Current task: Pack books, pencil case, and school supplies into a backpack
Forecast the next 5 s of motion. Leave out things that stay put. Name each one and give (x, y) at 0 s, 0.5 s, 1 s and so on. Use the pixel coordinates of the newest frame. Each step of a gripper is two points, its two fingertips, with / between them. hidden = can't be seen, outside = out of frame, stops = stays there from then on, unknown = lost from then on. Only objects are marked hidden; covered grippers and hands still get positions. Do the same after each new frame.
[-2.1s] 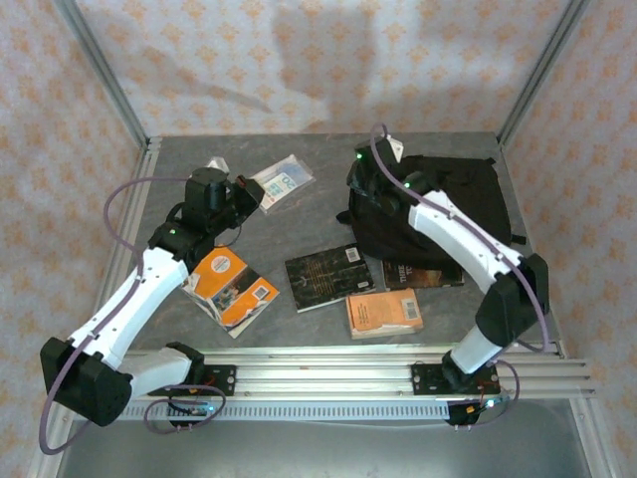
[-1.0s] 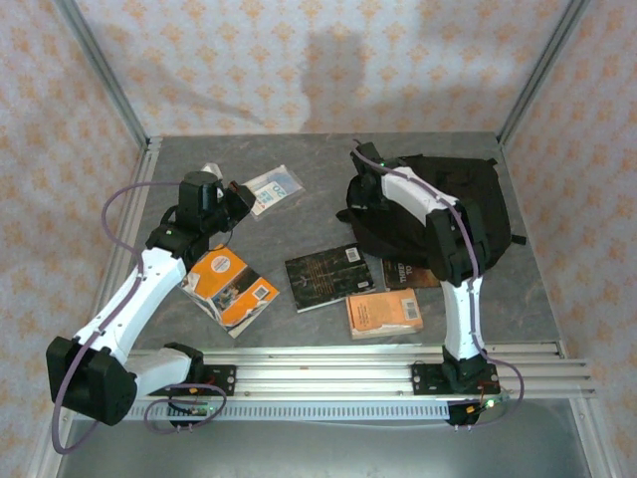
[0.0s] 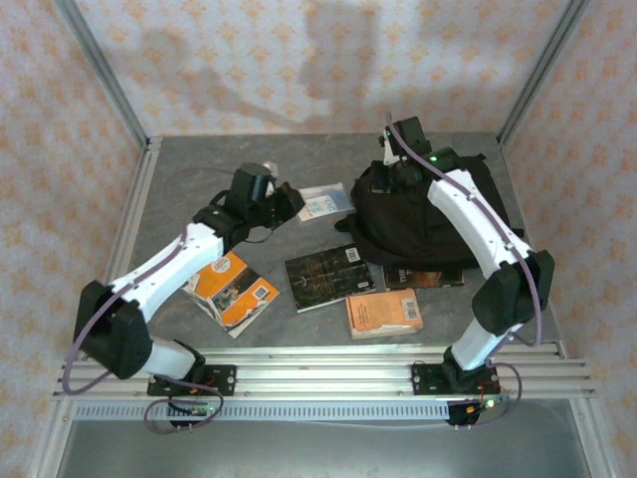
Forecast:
black backpack: (428, 212) (428, 212) (428, 212) (428, 212) (427, 211) (426, 209) (424, 195) (405, 177) (374, 175) (355, 182) (356, 178)
clear plastic pencil case: (322, 201) (338, 197) (354, 192) (369, 187) hidden hidden hidden (396, 191) (372, 195) (360, 207) hidden
robot's left gripper: (306, 204)/(306, 204) (339, 201)/(339, 201) (344, 194)/(344, 194) (349, 190)/(349, 190) (377, 200)/(378, 200) (427, 213)/(430, 210) (402, 210)/(417, 200) (346, 174)/(359, 162) (301, 192)/(316, 180) (239, 233)/(265, 218) (194, 286)/(219, 264)
robot's right gripper: (365, 184)/(365, 184) (364, 188)/(373, 187) (368, 196)/(387, 193) (397, 176)/(398, 176) (397, 170)/(398, 169) (396, 170)/(396, 170) (411, 153)/(411, 153) (402, 101)/(403, 100) (326, 130)/(327, 129) (324, 139)/(345, 125) (297, 206)/(323, 192)

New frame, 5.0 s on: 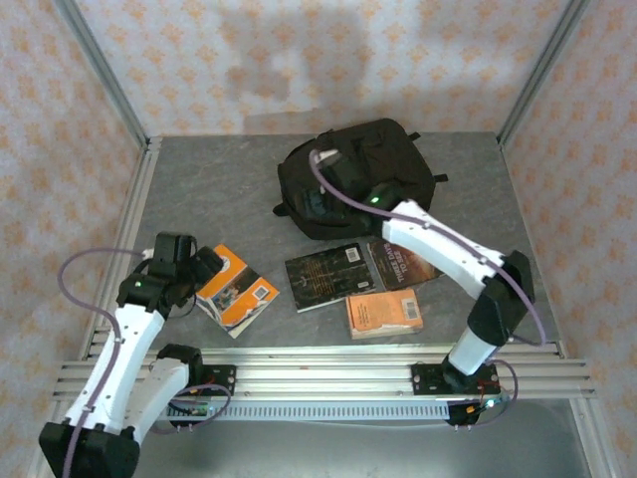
bright orange book with photos: (228, 290) (228, 290) (227, 291) (226, 292) (228, 292) (231, 289) (234, 286) (273, 245) (295, 208) (307, 191) (306, 192)
robot's left gripper: (194, 288)/(218, 265) (204, 316)/(215, 298) (209, 318)/(217, 304) (210, 317)/(215, 309) (211, 315)/(214, 310) (214, 311)/(218, 306) (216, 310)/(225, 299) (230, 285)/(245, 262) (246, 262)/(257, 237) (267, 240)/(278, 219) (257, 234)/(266, 211)
robot's right gripper: (296, 208)/(321, 194) (243, 276)/(259, 268) (236, 279)/(252, 272) (233, 287)/(246, 281) (240, 288)/(248, 284) (239, 292)/(245, 291) (241, 296)/(243, 296) (270, 255)/(272, 256) (277, 220)/(279, 221) (284, 213)/(285, 214) (285, 217)/(286, 218)

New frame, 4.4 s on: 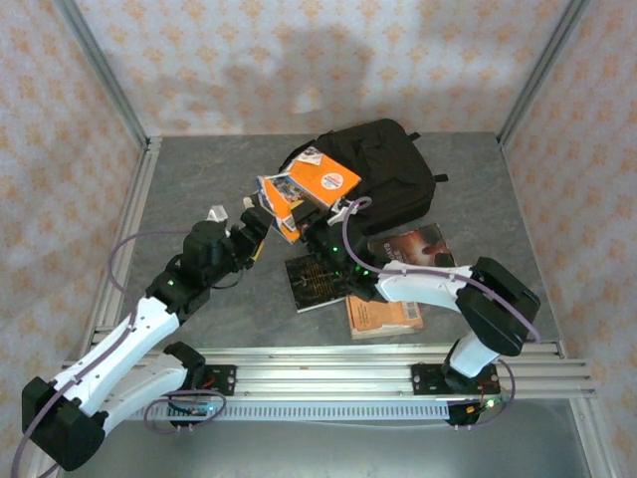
bright orange book with photos: (308, 191) (306, 192) (304, 192) (303, 192) (304, 192) (306, 192) (308, 194) (310, 197) (311, 201) (274, 208) (235, 216)
robot's left gripper: (265, 242)/(276, 219) (256, 233)/(264, 213) (267, 232)/(278, 212) (267, 207)/(268, 207) (266, 205)/(266, 204) (272, 208)/(274, 205) (274, 210)/(276, 204) (272, 209)/(275, 203) (273, 208)/(274, 205) (251, 209)/(251, 207) (199, 217)/(201, 215)
robot's right gripper: (282, 211)/(283, 213) (286, 217)/(286, 218) (283, 220)/(283, 221) (282, 213)/(282, 215) (287, 208)/(293, 215) (300, 206)/(301, 207) (302, 208)/(303, 209) (301, 210)/(302, 212) (301, 214)/(302, 215) (310, 215)/(324, 224) (290, 181)/(327, 175)

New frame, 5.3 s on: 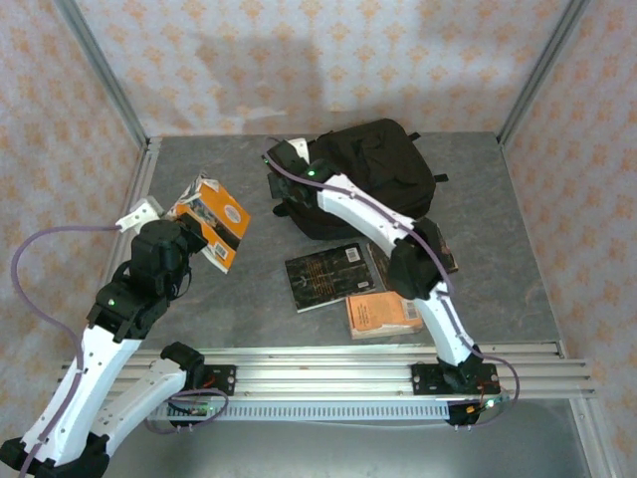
black backpack: (356, 178) (356, 178) (358, 179) (353, 186) (348, 190) (344, 191) (345, 190) (347, 190) (353, 188) stops
clear plastic pencil case: hidden hidden hidden hidden hidden hidden hidden (348, 209) (363, 199) stops
bright orange book with photos: (211, 220) (215, 228) (218, 228) (249, 214) (276, 196) (289, 183) (294, 183) (299, 188) (314, 186) (304, 193) (316, 191)
robot's left gripper: (191, 222)/(194, 220) (197, 227)/(199, 225) (197, 226)/(199, 225) (230, 211)/(232, 210) (258, 191)/(259, 190) (270, 171)/(271, 170) (278, 171)/(278, 169) (275, 182)/(276, 180) (283, 186)/(283, 184) (278, 184)/(279, 183) (300, 185)/(300, 183)
robot's right gripper: (274, 191)/(307, 177) (275, 184)/(302, 174) (301, 175)/(301, 175) (308, 157)/(308, 157) (310, 164)/(310, 164) (295, 168)/(316, 162) (299, 160)/(317, 155) (319, 154)/(319, 154) (335, 138)/(335, 138) stops

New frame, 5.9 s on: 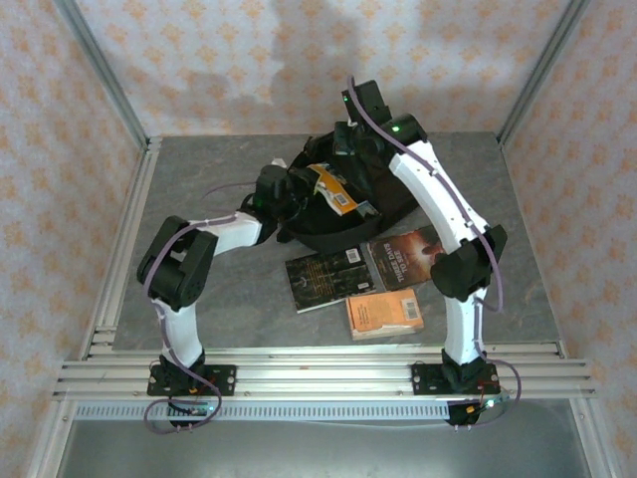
black backpack: (355, 189) (362, 185) (361, 184) (363, 180) (364, 179) (364, 178) (364, 178) (364, 178) (363, 175) (362, 172) (361, 169)
bright orange book with photos: (337, 186) (347, 195) (344, 200) (346, 201) (346, 201) (346, 201) (346, 201) (346, 200) (344, 195) (343, 190) (341, 186)
thick pale orange paperback: (384, 314) (384, 314) (384, 314) (384, 314) (384, 314) (384, 314) (382, 313) (377, 309) (373, 305) (369, 300) (366, 294)
black book: (329, 277) (329, 277) (329, 277) (329, 277) (329, 277) (329, 277) (329, 277) (327, 277) (321, 275) (315, 273) (310, 272)
dark reddish-brown book: (412, 257) (412, 257) (412, 257) (412, 257) (412, 257) (412, 257) (411, 256) (407, 251) (403, 249) (398, 246) (394, 244)
robot's left gripper: (325, 178)/(325, 176) (336, 190)/(347, 175) (288, 181)/(301, 165) (260, 212)/(279, 202) (303, 263)/(324, 265) (346, 276)/(364, 282) (341, 277)/(360, 283) (333, 282)/(351, 288) (331, 289)/(349, 294) (323, 290)/(342, 292) (319, 277)/(339, 277)
robot's right gripper: (334, 141)/(334, 141) (334, 144)/(334, 144) (326, 142)/(326, 142) (300, 187)/(328, 181) (372, 226)/(400, 227) (412, 305)/(432, 320) (398, 316)/(415, 337) (401, 299)/(408, 303) (388, 280)/(388, 280) (380, 273)/(380, 273) (375, 258)/(375, 258)

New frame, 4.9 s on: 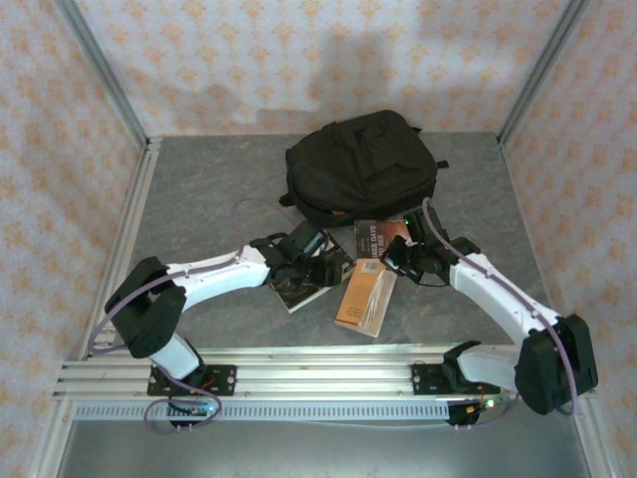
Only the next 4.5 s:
thick pale orange paperback: (366, 297) (366, 285) (374, 276) (366, 268) (358, 260) (351, 258) (352, 259) (355, 254) (355, 251) (390, 218)
robot's left gripper: (321, 281)/(340, 282) (325, 274)/(349, 272) (339, 267)/(357, 267) (348, 260)/(360, 265) (355, 254)/(357, 257) (350, 255)/(351, 256) (351, 261)/(352, 262) (354, 253)/(356, 254) (354, 250)/(356, 251) (337, 238)/(345, 231)
robot's right gripper: (376, 264)/(376, 264) (372, 252)/(372, 252) (368, 250)/(368, 250) (364, 239)/(364, 239) (366, 223)/(366, 223) (360, 221)/(384, 227) (353, 231)/(361, 235) (357, 247)/(362, 248) (362, 246)/(362, 246) (395, 216)/(396, 219)

